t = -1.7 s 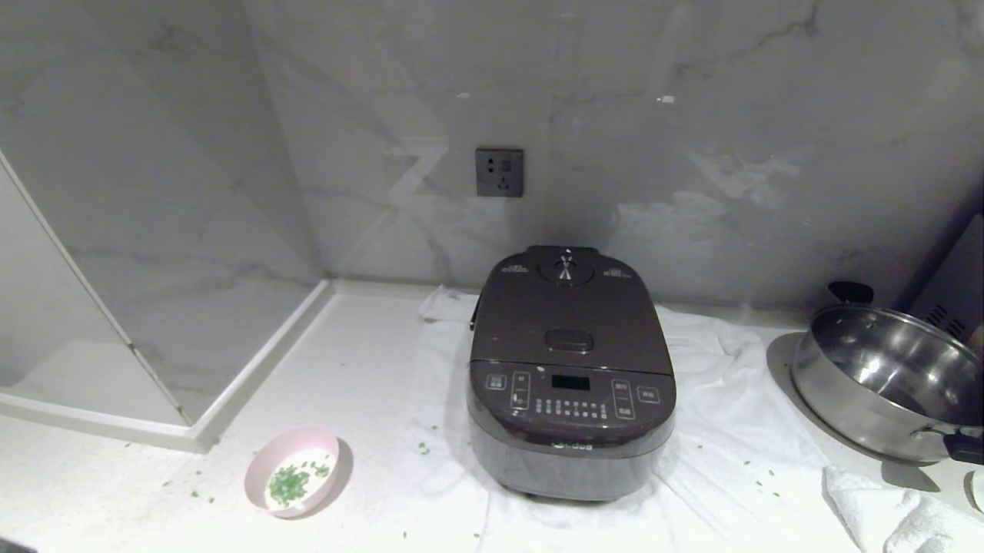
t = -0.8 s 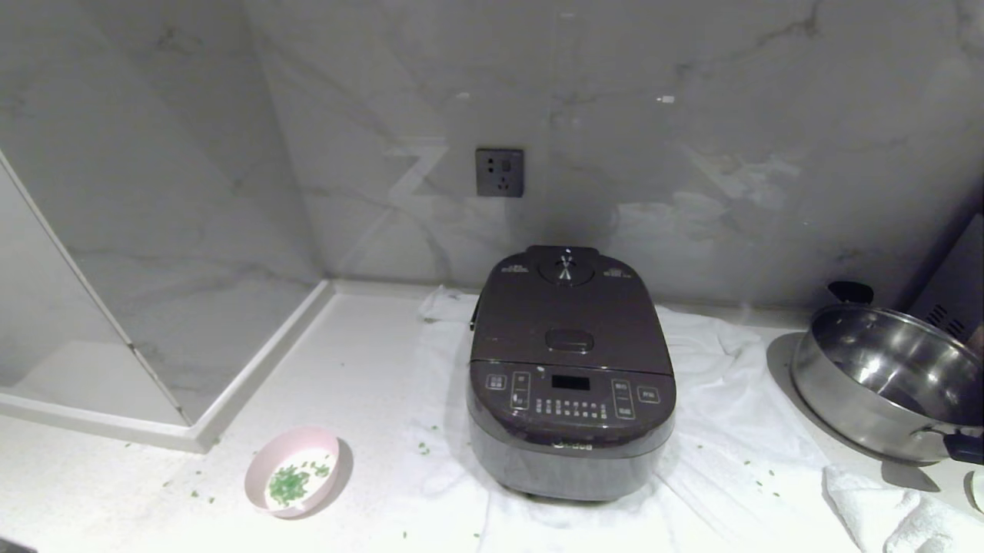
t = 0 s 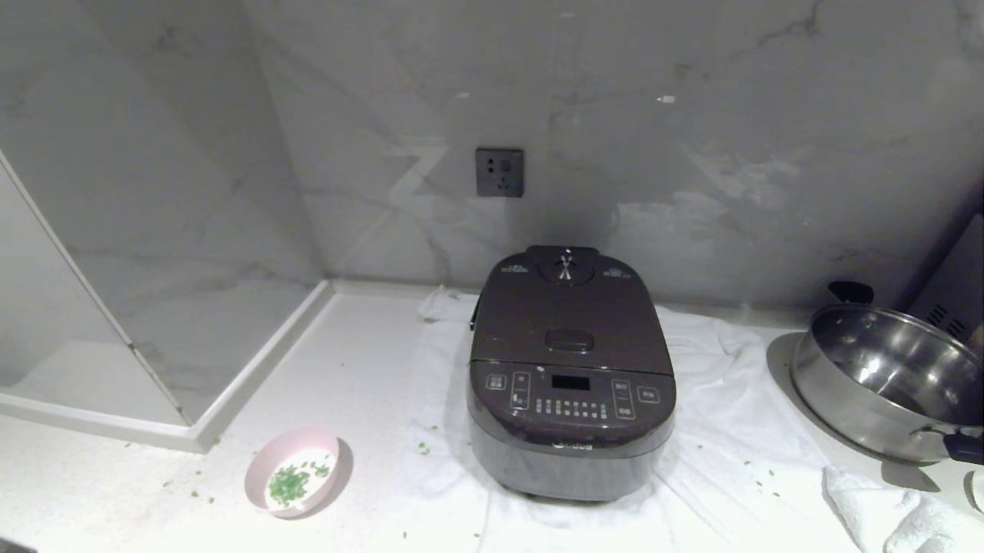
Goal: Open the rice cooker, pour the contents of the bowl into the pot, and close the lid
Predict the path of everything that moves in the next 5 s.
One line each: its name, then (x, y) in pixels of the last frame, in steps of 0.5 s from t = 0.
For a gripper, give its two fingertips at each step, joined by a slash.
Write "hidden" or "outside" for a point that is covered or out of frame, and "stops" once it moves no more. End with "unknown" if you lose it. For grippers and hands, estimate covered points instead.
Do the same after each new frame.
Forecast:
dark rice cooker lid: (569, 309) (569, 309) (568, 305) (559, 280) (553, 269) stops
robot's right gripper: outside outside outside outside outside outside outside outside (878, 143)/(879, 143) (654, 181)/(655, 181) (586, 242)/(587, 242)

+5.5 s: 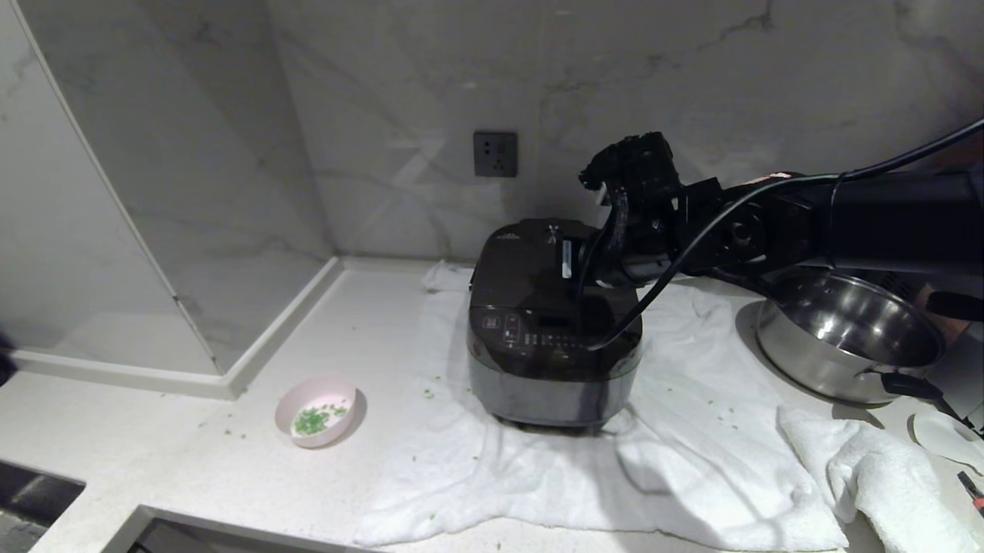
dark rice cooker lid: (553, 269) (553, 269) (553, 269) (553, 269) (553, 269) (553, 269) (553, 268) (554, 262) (557, 232) (561, 170) (561, 167)
robot's right gripper: (563, 273)/(564, 273) (562, 277)/(563, 277) (567, 281)/(568, 281) (562, 289)/(564, 289) (562, 291)/(563, 291) (561, 297)/(562, 297) (561, 301)/(562, 301) (560, 286)/(562, 286) (549, 255)/(550, 255) (538, 224)/(540, 224) (598, 206)/(599, 206)

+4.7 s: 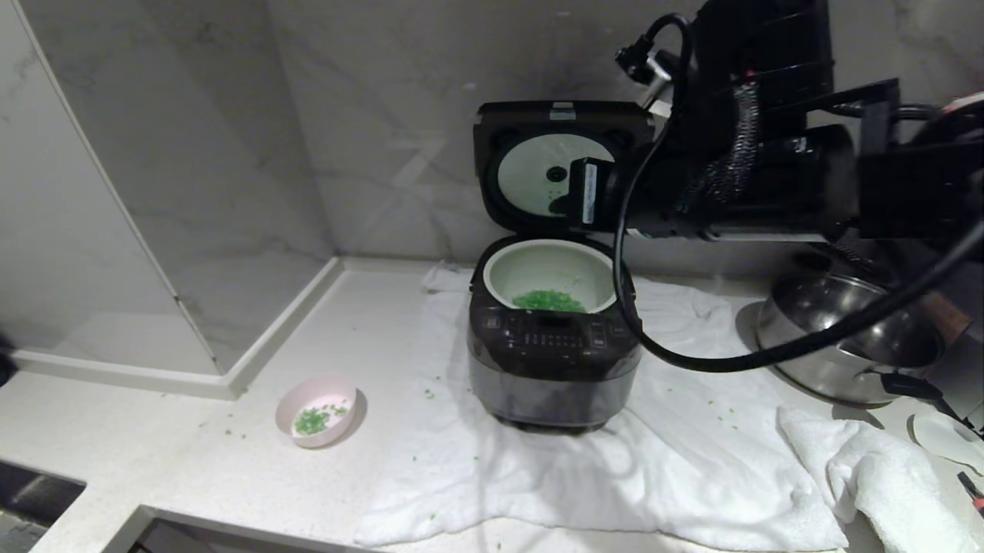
dark rice cooker lid: (561, 167) (561, 167) (561, 167) (560, 168) (560, 169) (560, 169) (560, 169) (560, 169) (601, 170) (756, 183) (929, 211)
robot's right gripper: (554, 209)/(555, 209) (676, 216)/(678, 215) outside outside outside outside outside stops

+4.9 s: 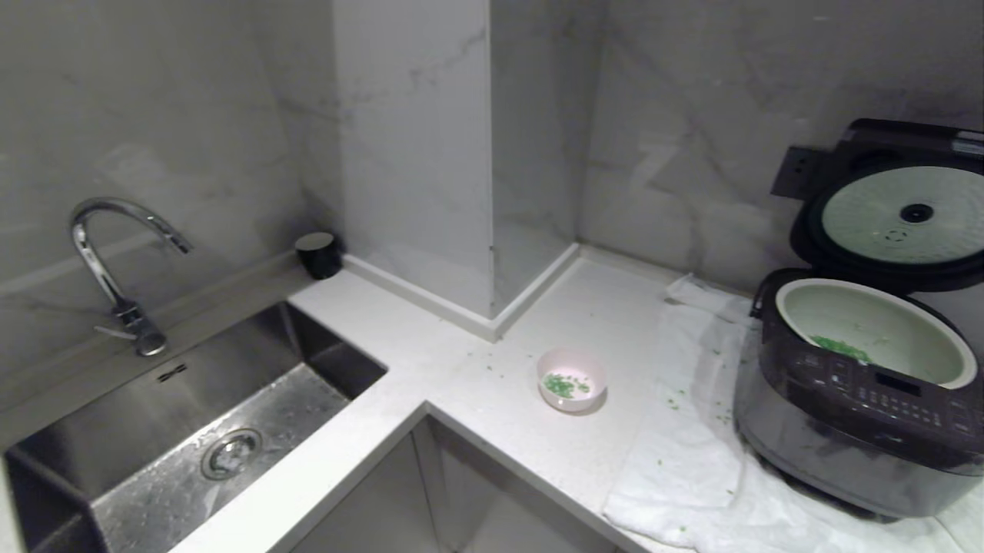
dark rice cooker lid: (922, 204) (947, 228) (966, 246) hidden hidden hidden hidden hidden hidden hidden hidden
chrome faucet handle: (138, 339) (188, 327) (219, 324) (201, 344) stops
robot's left gripper: outside outside outside outside outside outside (114, 390)/(118, 389) (161, 361)/(163, 360) (144, 362)/(184, 339) (137, 352)/(192, 318) (138, 364)/(197, 326)

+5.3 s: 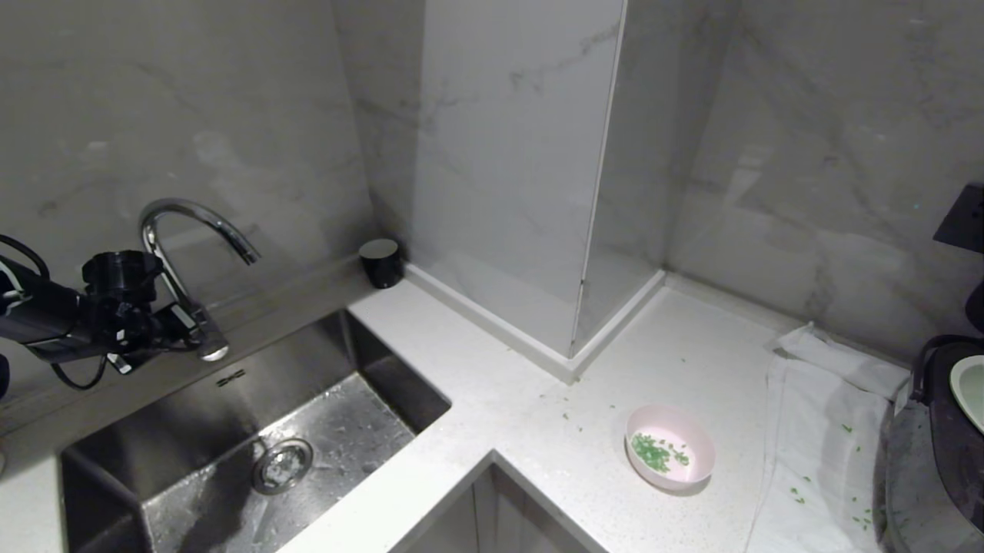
robot's left gripper: (149, 355)/(187, 331) (163, 345)/(165, 344) (163, 355)/(165, 354) (167, 355)/(169, 354) (163, 351)/(168, 347) (146, 359)/(187, 332) (140, 367)/(193, 331) (156, 356)/(175, 343) (164, 353)/(170, 350) (168, 357)/(173, 353) (168, 360)/(173, 357)

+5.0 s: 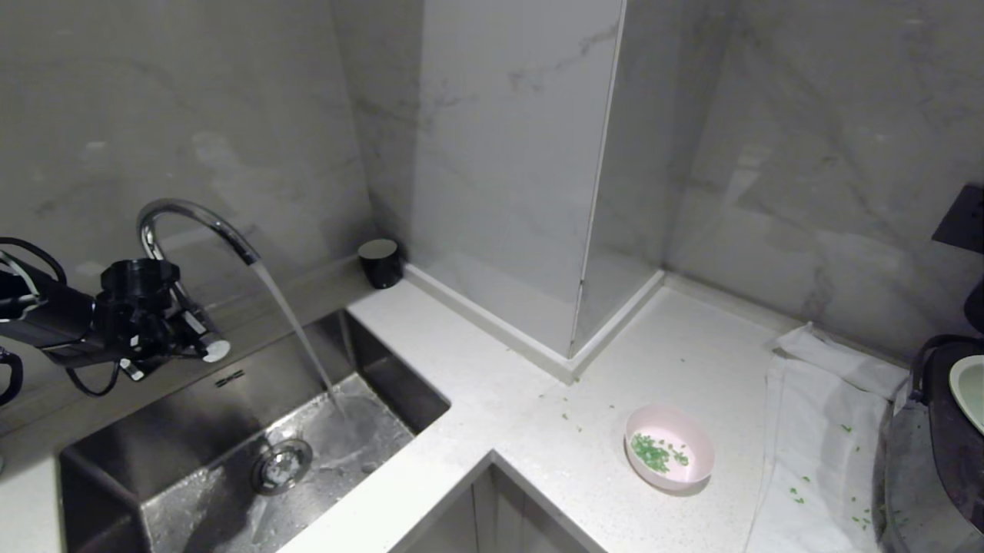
robot's left gripper: (168, 360)/(173, 357) (164, 359)/(170, 355) (166, 358)/(172, 354) (168, 359)/(174, 355) (169, 361)/(175, 357) (167, 360)/(172, 357) (168, 359)/(174, 355) (162, 364)/(179, 352) (151, 376)/(197, 346) (179, 385)/(237, 348) (222, 413)/(286, 374)

